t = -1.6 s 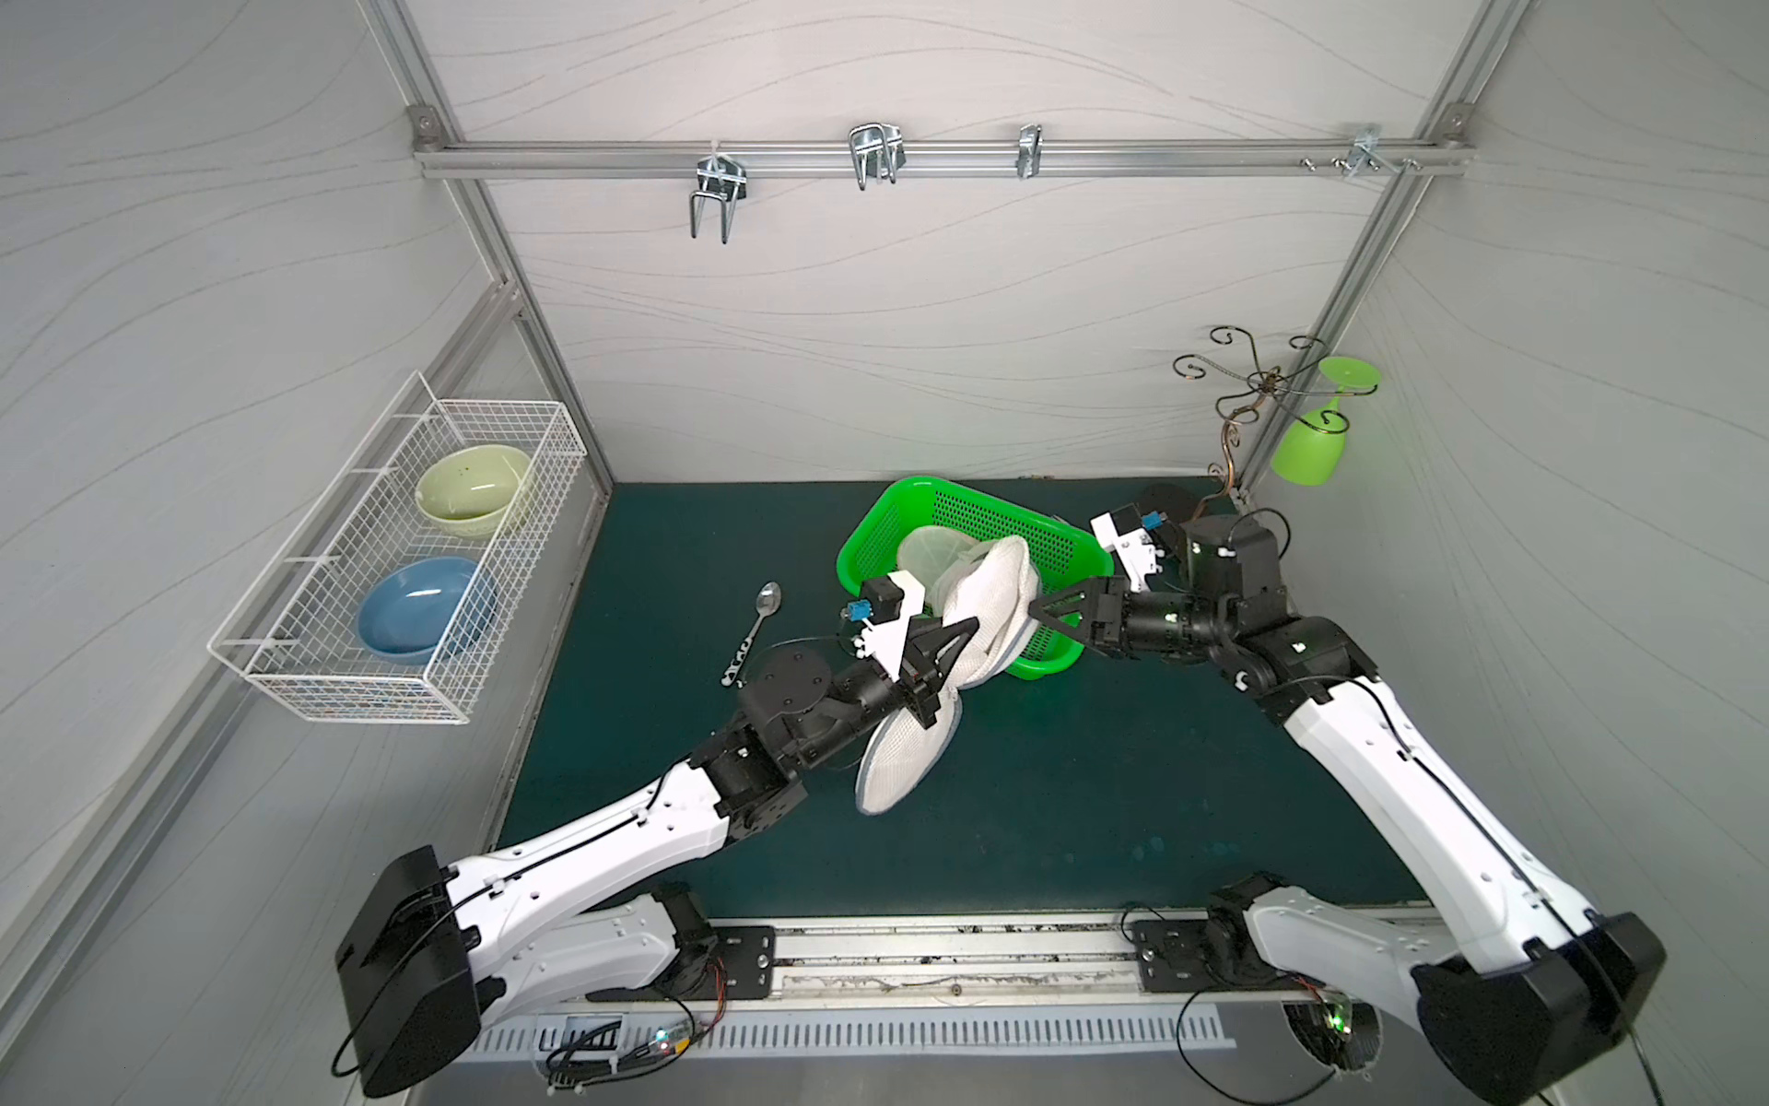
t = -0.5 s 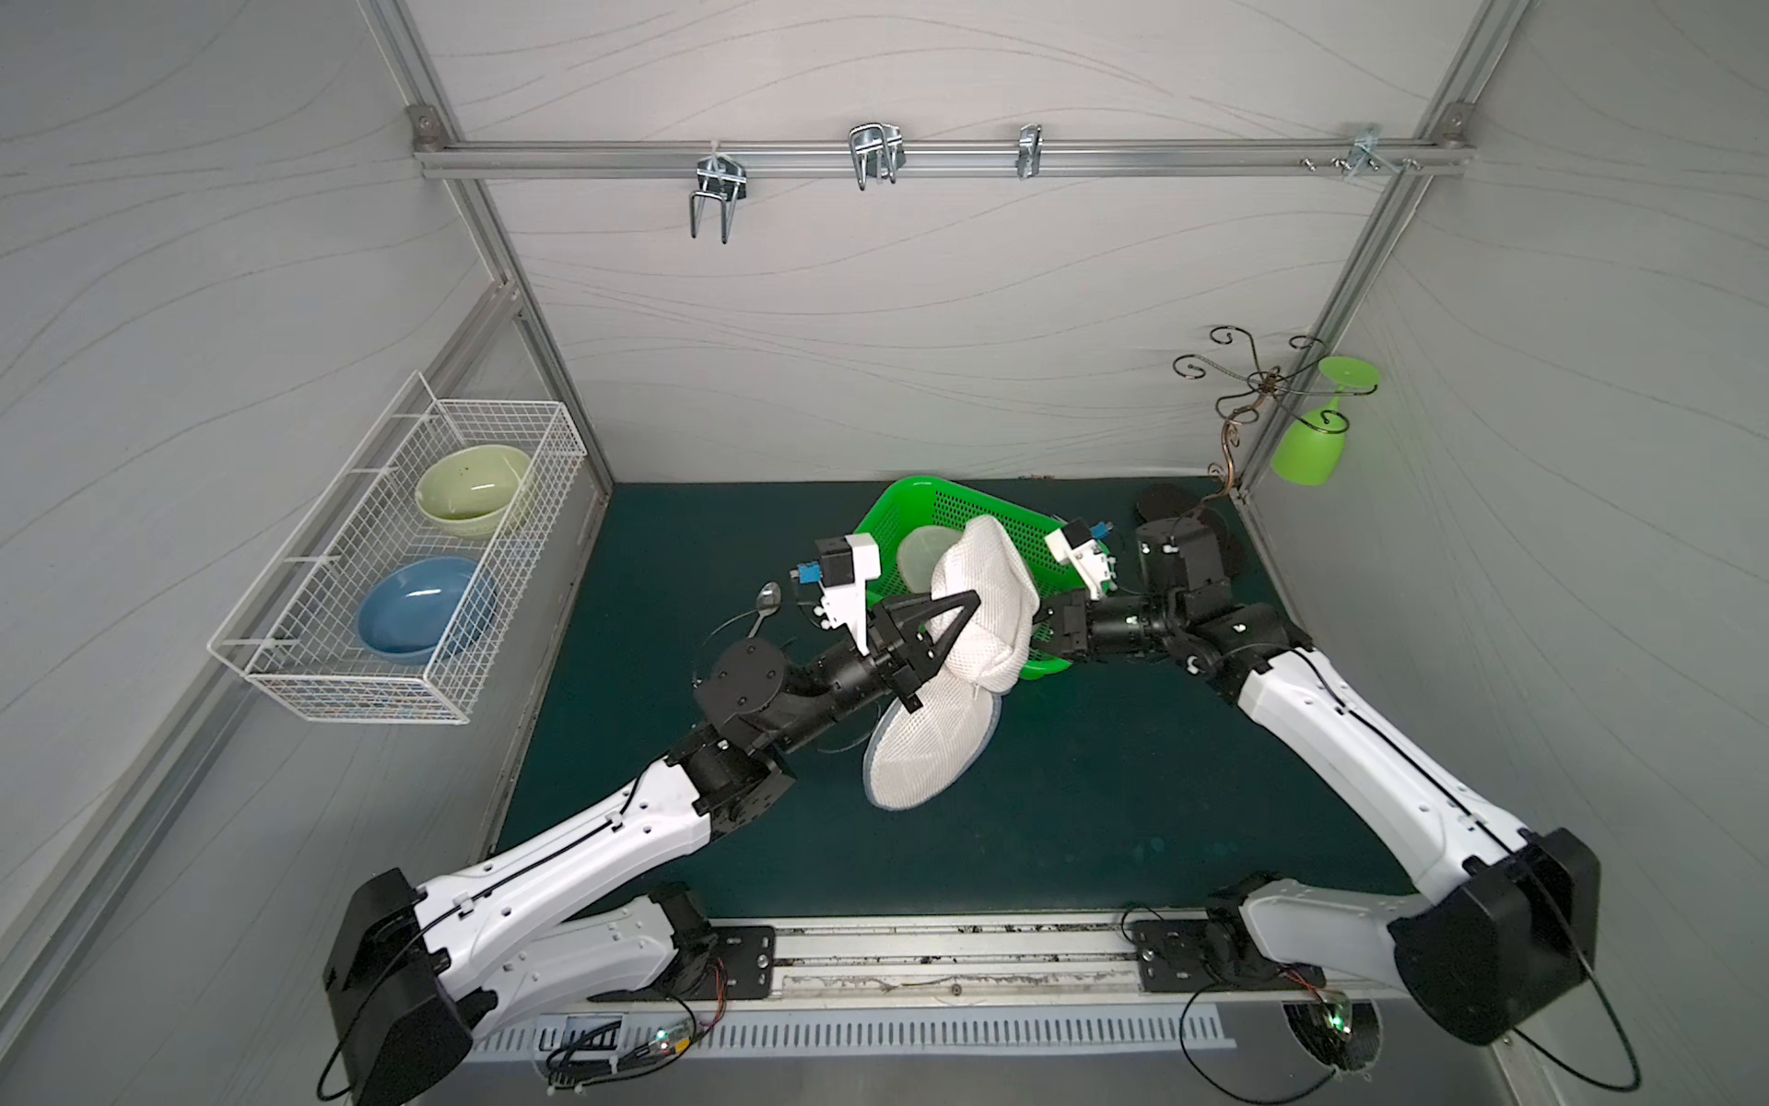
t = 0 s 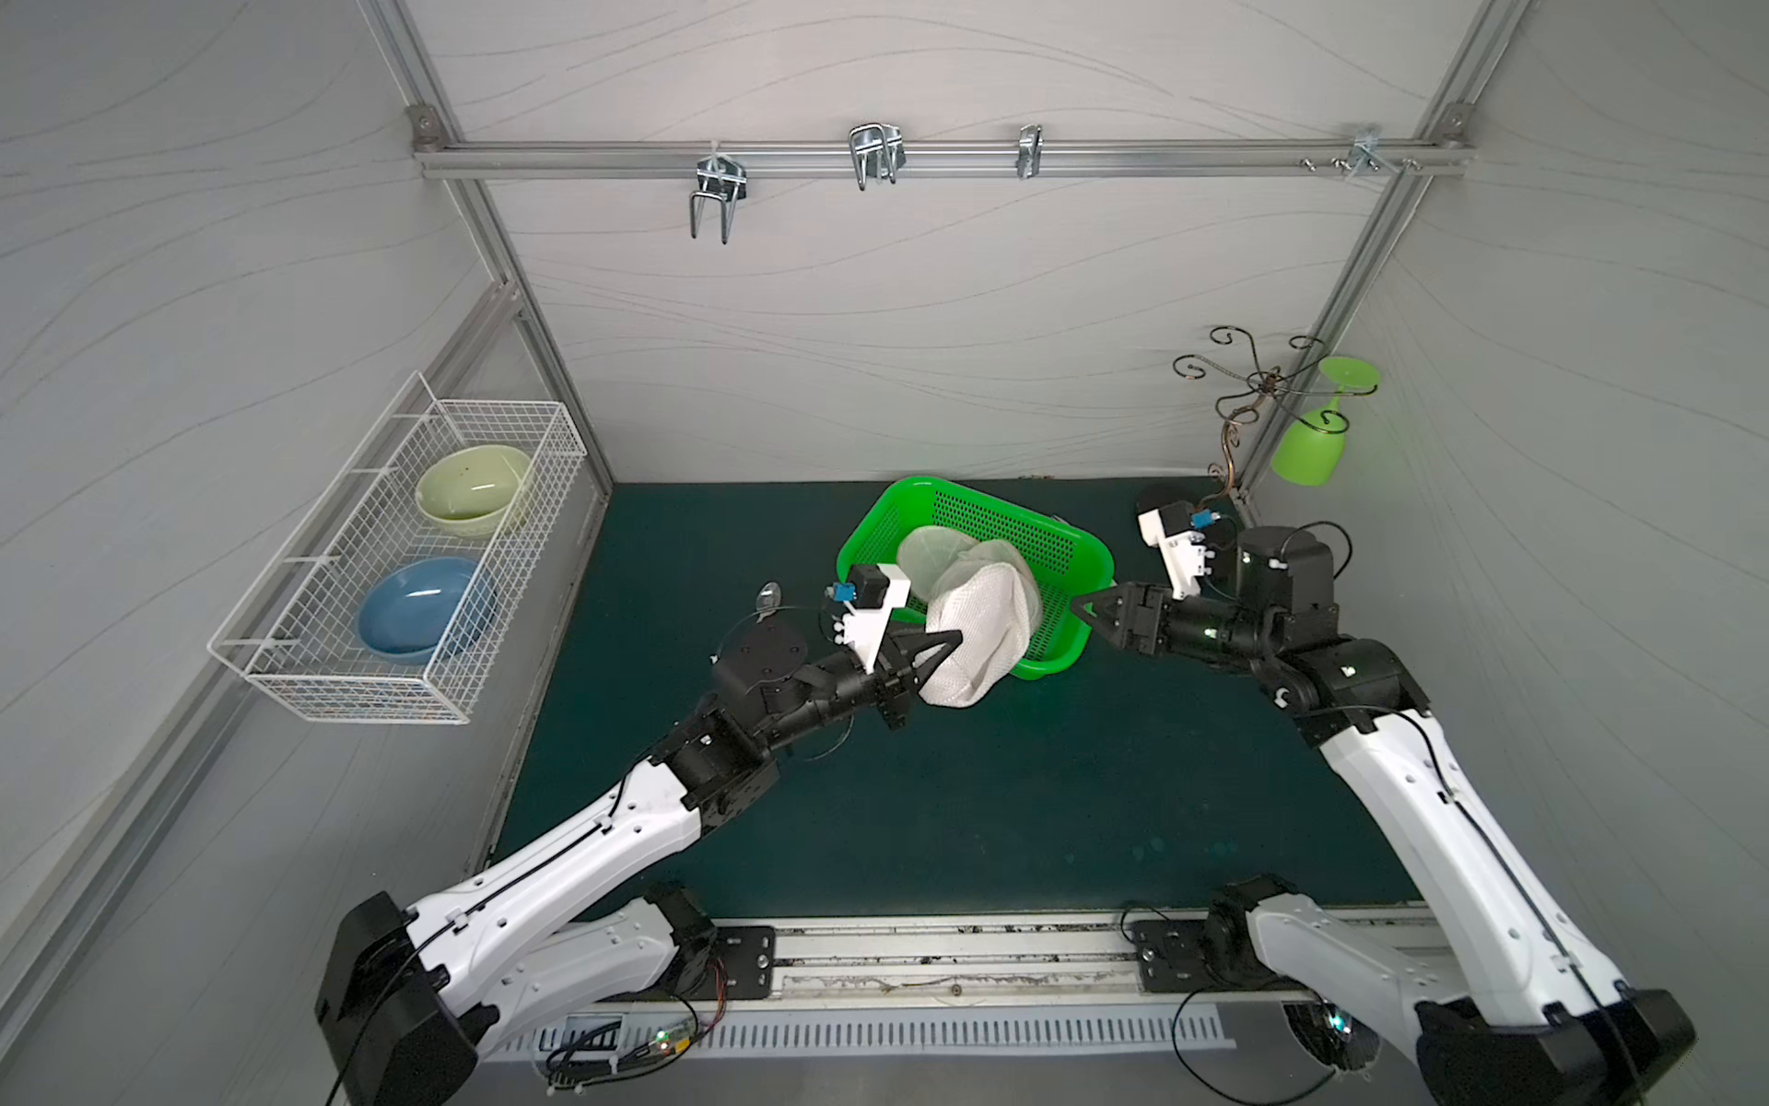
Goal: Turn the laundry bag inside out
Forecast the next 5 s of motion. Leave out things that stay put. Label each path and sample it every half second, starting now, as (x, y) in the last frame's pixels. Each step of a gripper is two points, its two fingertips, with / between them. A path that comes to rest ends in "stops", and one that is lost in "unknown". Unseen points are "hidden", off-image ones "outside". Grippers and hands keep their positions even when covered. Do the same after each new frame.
white mesh laundry bag: (976, 628) (972, 671) (968, 714) (965, 758) (983, 733) (994, 667) (996, 630) (995, 624) (1010, 606) (1034, 575) (1036, 564)
robot's left gripper: (957, 630)/(958, 632) (959, 699)/(959, 701) (965, 730)/(965, 732) (966, 732)/(965, 733) (904, 620)/(921, 661) (907, 635)/(929, 689) (899, 654)/(932, 709) (929, 635)/(945, 667) (948, 654)/(948, 654) (1018, 655)/(1020, 657) (926, 629)/(950, 664)
robot's right gripper: (1070, 605)/(1091, 606) (1038, 675)/(1052, 636) (1016, 736)/(1016, 696) (1010, 751)/(1009, 742) (1024, 715)/(1024, 713) (1026, 621)/(1026, 621) (1043, 568)/(1044, 570) (1029, 573)/(1030, 575) (1062, 530)/(1062, 533) (1052, 495)/(1051, 498) (1089, 512)/(1089, 514)

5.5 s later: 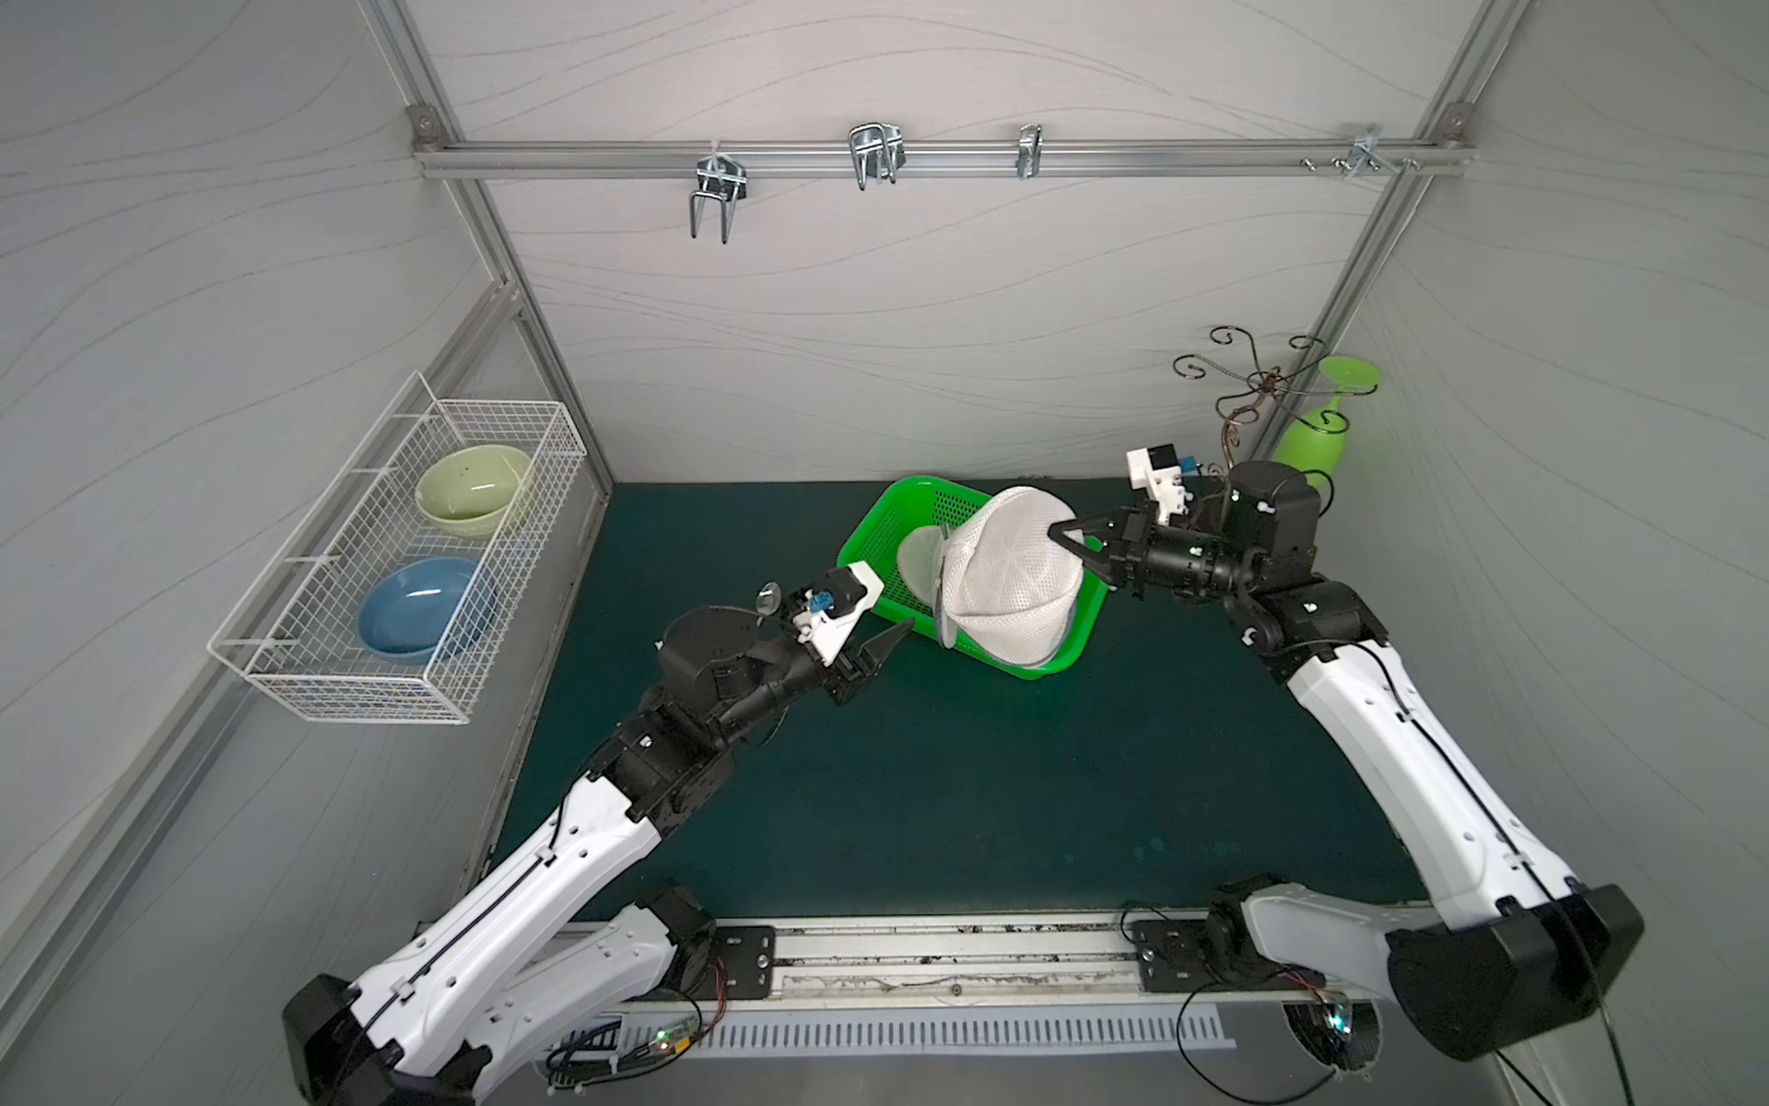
white mesh laundry bag: (1012, 575) (1003, 598) (991, 606) (998, 617) (1017, 601) (1028, 546) (1026, 538) (1031, 540) (1039, 544) (1050, 549) (1052, 556)
robot's left gripper: (882, 581)/(913, 620) (921, 577)/(957, 604) (929, 581)/(929, 581) (916, 562)/(916, 562) (921, 589)/(943, 602) (947, 606)/(975, 646) (933, 583)/(975, 628) (974, 580)/(980, 587) (1038, 631)/(1038, 632) (996, 602)/(1024, 638) (978, 598)/(1004, 654)
robot's right gripper: (1050, 532)/(1051, 533) (1037, 562)/(1038, 562) (1028, 575)/(1029, 575) (1007, 617)/(1007, 615) (1030, 550)/(1030, 550) (1060, 496)/(1060, 497) (1068, 485)/(1068, 486) (1062, 486)/(1061, 488) (1075, 450)/(1074, 452) (1098, 472)/(1098, 474) (1071, 508)/(1071, 510)

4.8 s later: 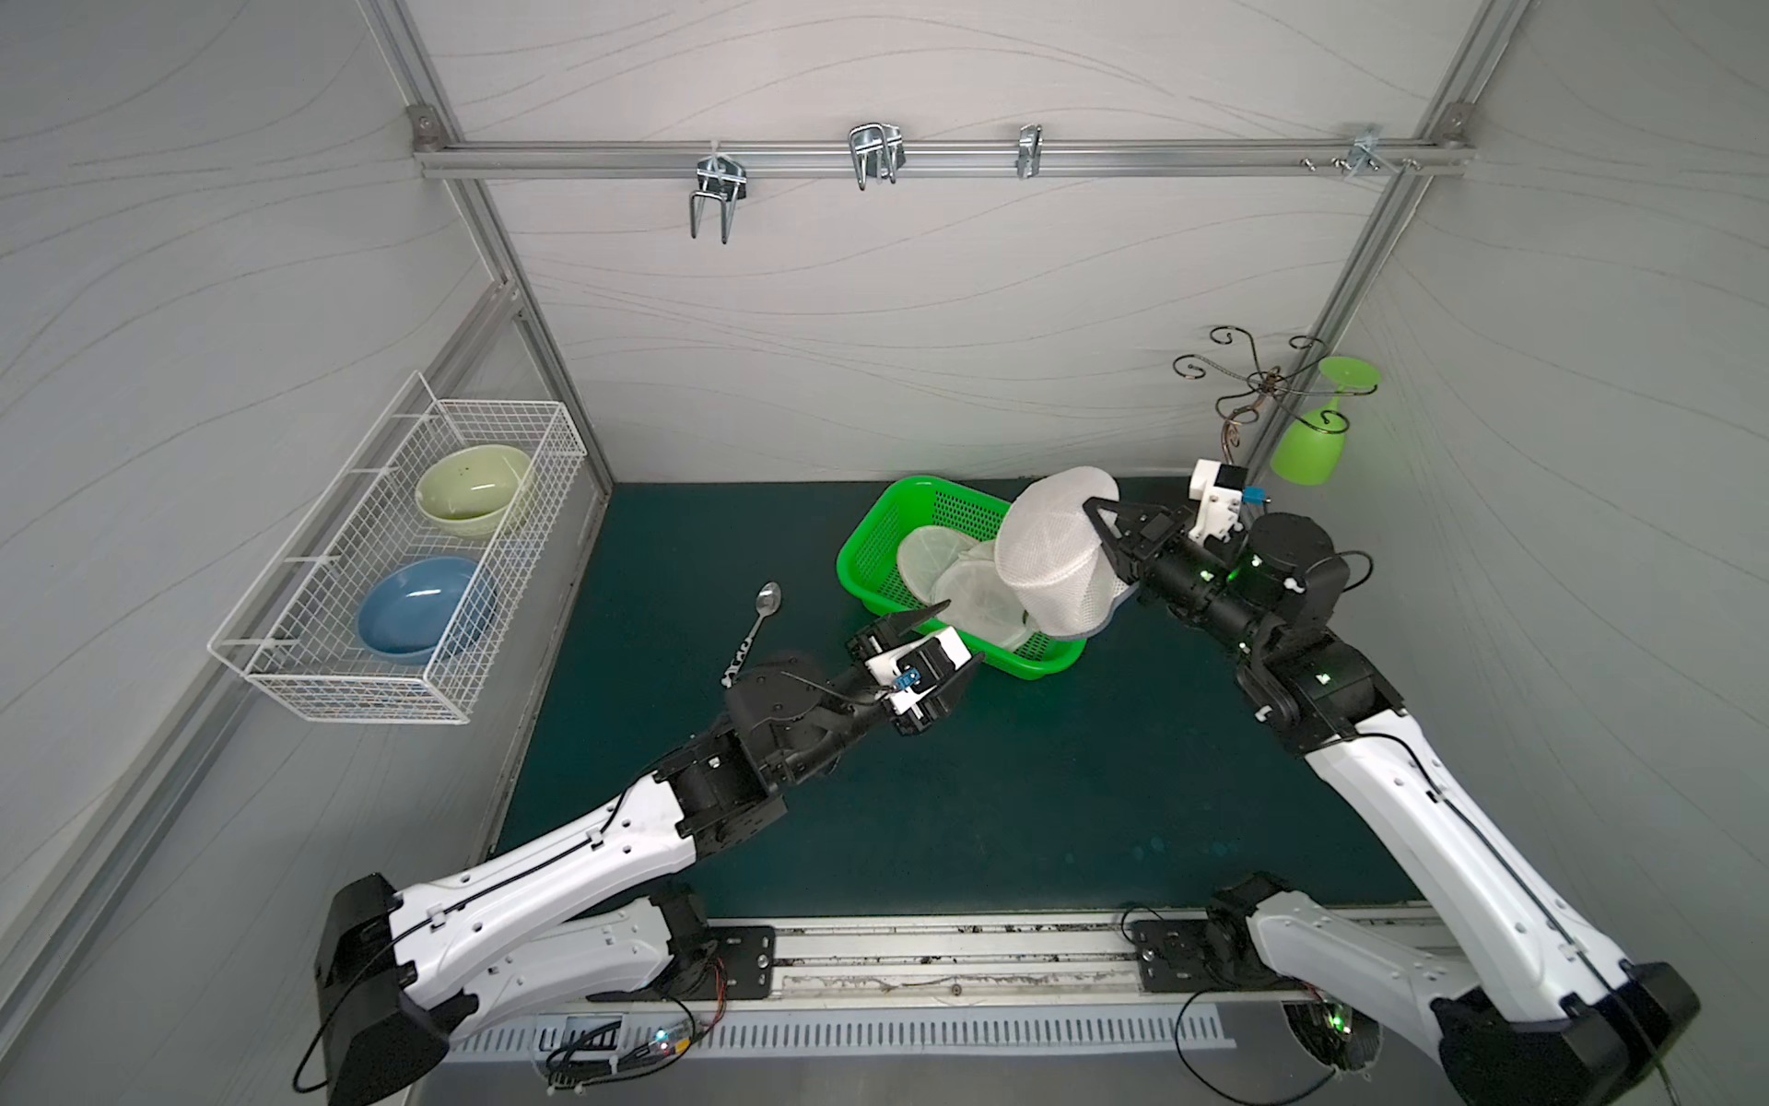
white mesh laundry bag: (1064, 553) (1034, 561) (1039, 534) (951, 594) (945, 594) (943, 589) (949, 604) (964, 631) (975, 676) (1004, 674) (1020, 622)
robot's left gripper: (953, 606)/(983, 654) (993, 577)/(1016, 630) (1003, 540)/(1003, 540) (916, 503)/(917, 503) (897, 527)/(898, 528) (873, 524)/(874, 524) (875, 531)/(875, 531) (914, 567)/(914, 567) (948, 607)/(948, 608) (873, 539)/(916, 586) (907, 638)/(947, 691)
robot's right gripper: (1087, 504)/(1087, 506) (1055, 509)/(1056, 511) (1070, 477)/(1070, 479) (1096, 505)/(1123, 509) (991, 618)/(1017, 576) (988, 615)/(990, 612) (1012, 627)/(1032, 587) (1059, 637)/(1085, 585) (1037, 668)/(1039, 651) (1061, 584)/(1063, 581) (1063, 568)/(1066, 565)

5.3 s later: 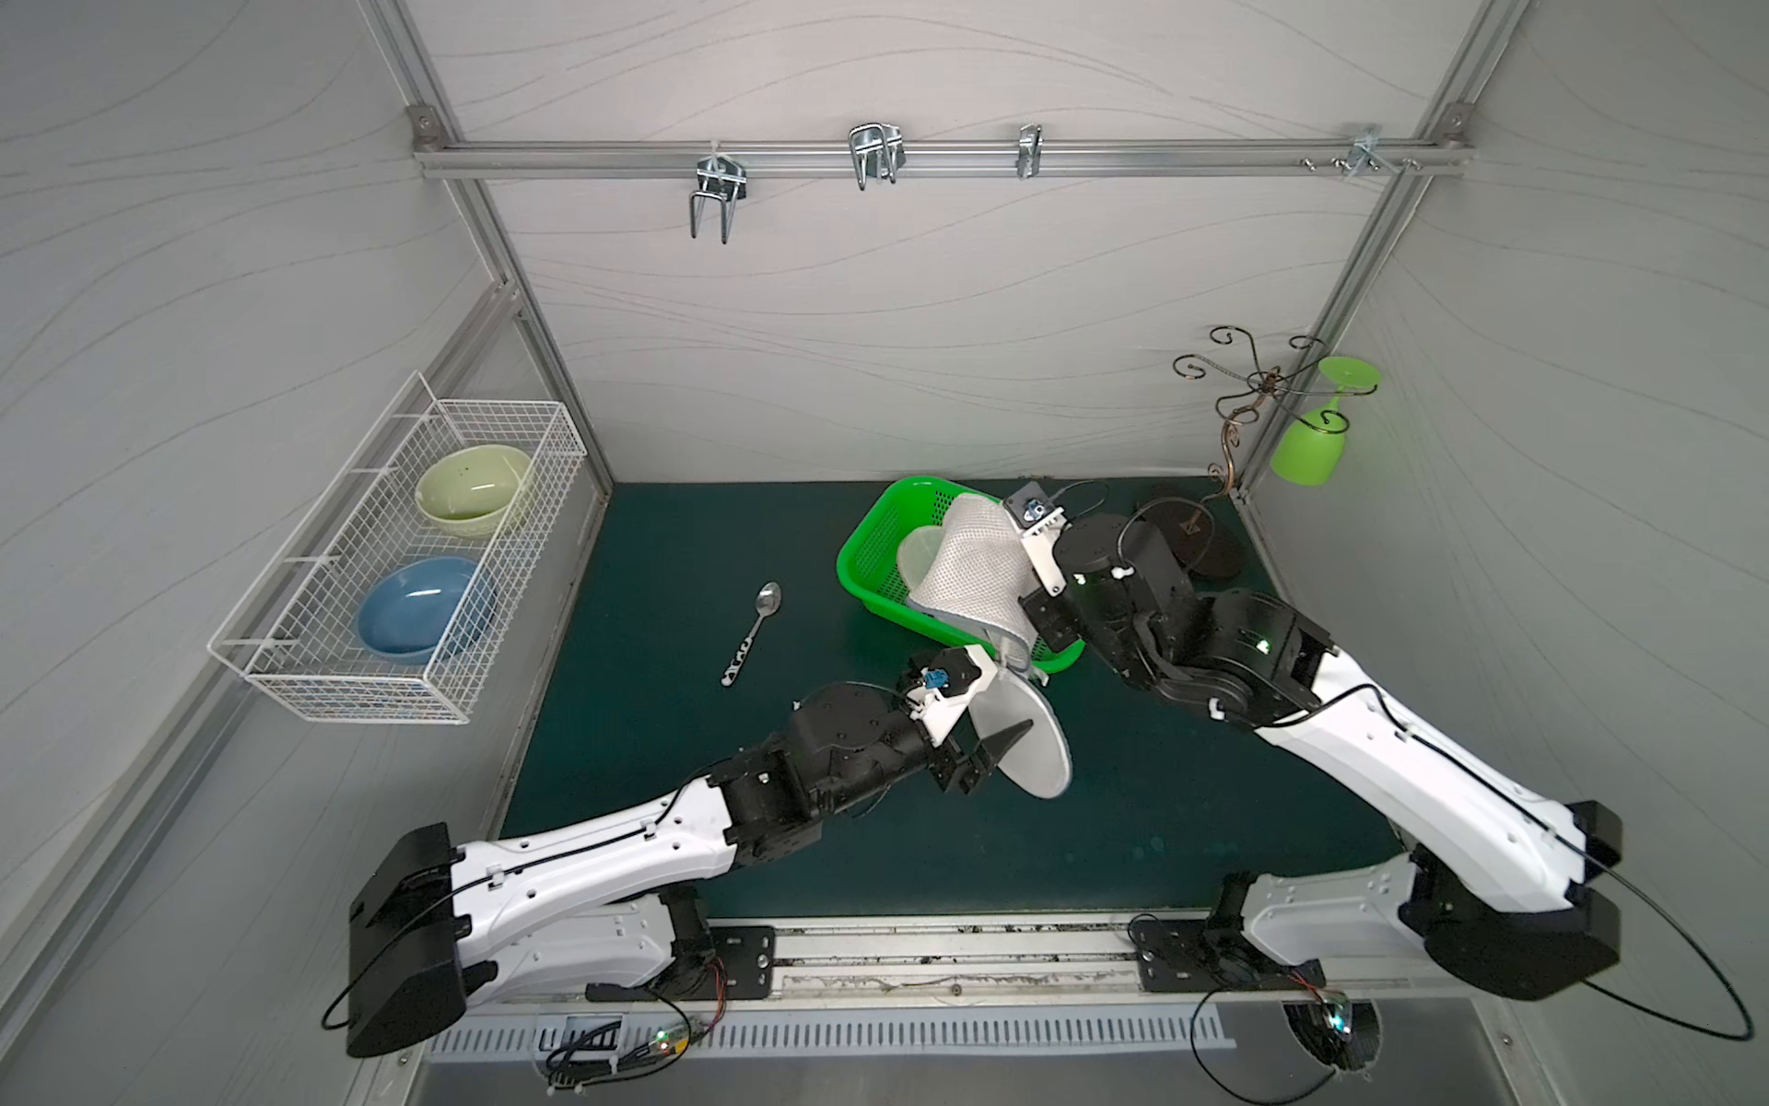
white mesh laundry bag: (992, 622) (976, 583) (962, 602) (948, 601) (942, 596) (942, 602) (968, 638) (1005, 686) (992, 696) (992, 678) (989, 656)
robot's left gripper: (984, 659)/(1028, 719) (972, 592)/(1010, 617) (961, 609)/(961, 609) (928, 568)/(928, 568) (933, 540)/(933, 540) (934, 535)/(934, 535) (863, 586)/(894, 583) (913, 645)/(938, 710) (947, 638)/(964, 701) (951, 655)/(956, 673) (956, 661)/(956, 662)
robot's right gripper: (1040, 556)/(1043, 553) (1033, 534)/(1037, 533) (1012, 562)/(1049, 541) (1054, 623)/(1087, 589) (981, 655)/(1011, 604) (967, 592)/(979, 578) (1025, 575)/(1027, 572) (1013, 634)/(1014, 631) (1003, 648)/(1004, 645) (999, 645)/(1001, 642) (1008, 635)/(1030, 602)

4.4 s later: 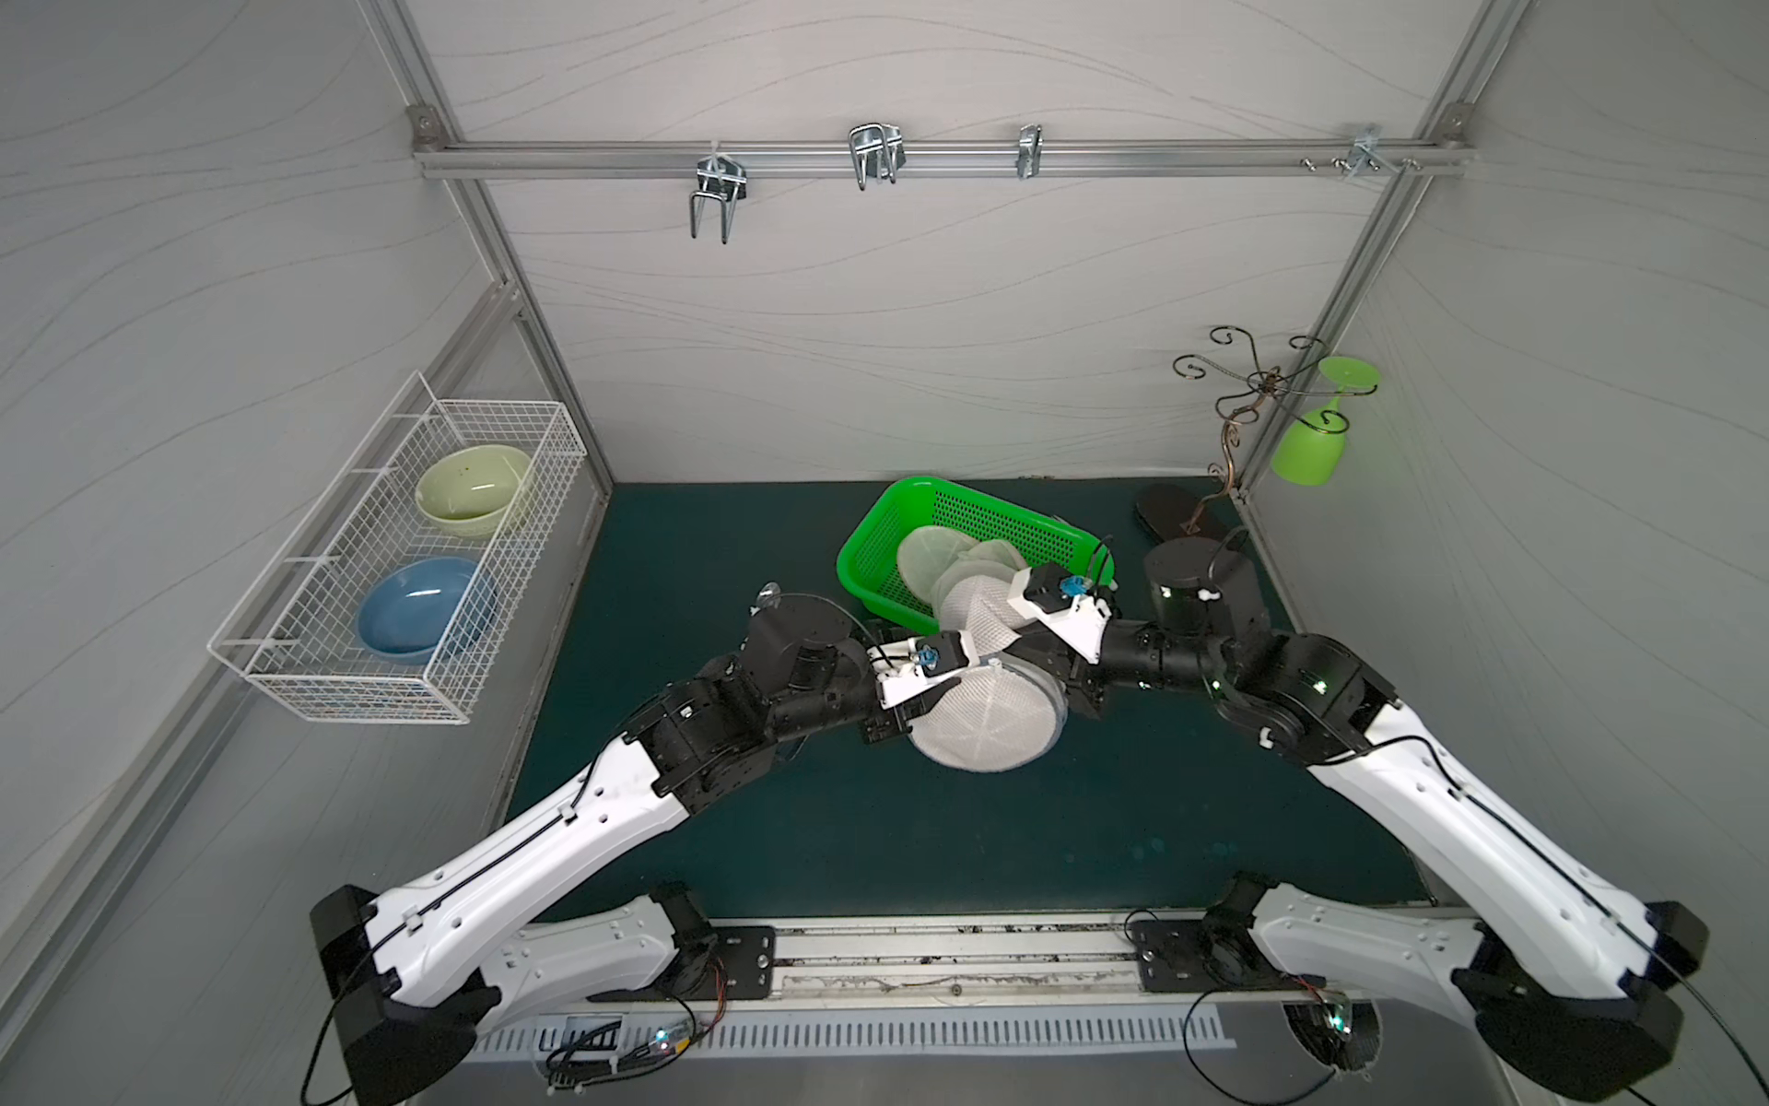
white mesh laundry bag: (992, 683) (990, 660) (987, 638) (984, 631) (981, 629) (978, 630) (974, 640) (962, 647) (961, 649) (952, 648) (946, 641)
robot's left gripper: (949, 649)/(958, 681) (956, 665)/(957, 667) (951, 634)/(951, 635) (956, 624)/(957, 625) (957, 627)/(957, 628) (946, 625)/(947, 626) (942, 632)/(943, 634) (938, 639)/(939, 640) (939, 639)/(940, 641) (938, 638)/(939, 639) (914, 646)/(915, 647)
robot's right gripper: (1002, 646)/(1003, 642) (1002, 639)/(1011, 621) (1071, 632)/(1086, 615) (988, 632)/(998, 623) (978, 610)/(979, 609) (1007, 598)/(1008, 598) (1009, 641)/(1031, 599) (969, 627)/(985, 580) (966, 607)/(973, 585) (970, 597)/(971, 595) (992, 612)/(993, 610)

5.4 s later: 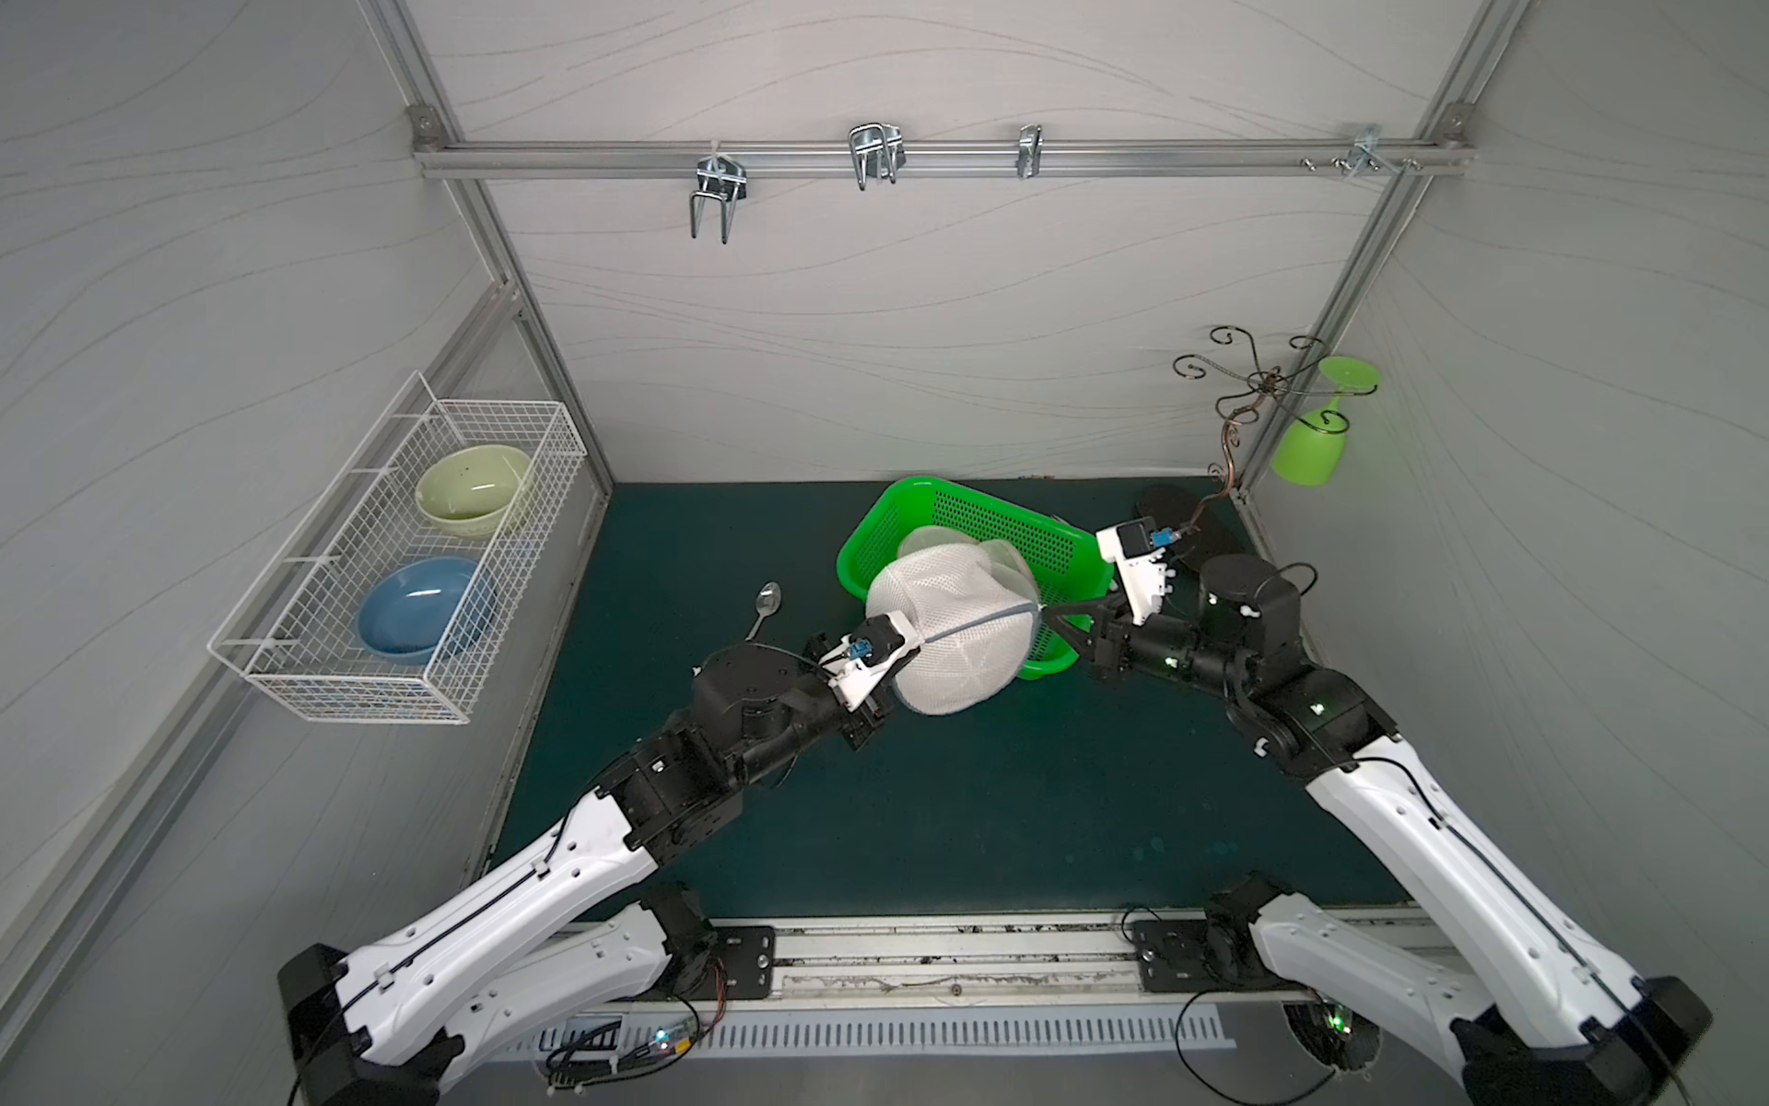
white mesh laundry bag: (954, 625) (1056, 641) (1021, 646) (991, 646) (970, 634) (971, 620) (984, 639) (998, 669) (1013, 700) (969, 657) (985, 704)
robot's left gripper: (912, 643)/(913, 644) (891, 649)/(925, 694) (937, 634)/(969, 681) (962, 656)/(981, 689) (972, 669)/(973, 671) (959, 656)/(960, 658) (929, 647)/(942, 666) (936, 647)/(964, 693) (960, 652)/(985, 694) (960, 651)/(987, 690) (960, 655)/(970, 668)
robot's right gripper: (1047, 610)/(1048, 610) (1050, 597)/(1051, 597) (1024, 637)/(1025, 637) (1006, 644)/(1008, 643) (996, 649)/(998, 648) (1060, 610)/(1062, 609) (1056, 609)/(1057, 609) (1020, 639)/(1022, 638) (999, 658)/(1000, 657) (999, 636)/(1000, 634) (979, 645)/(980, 643)

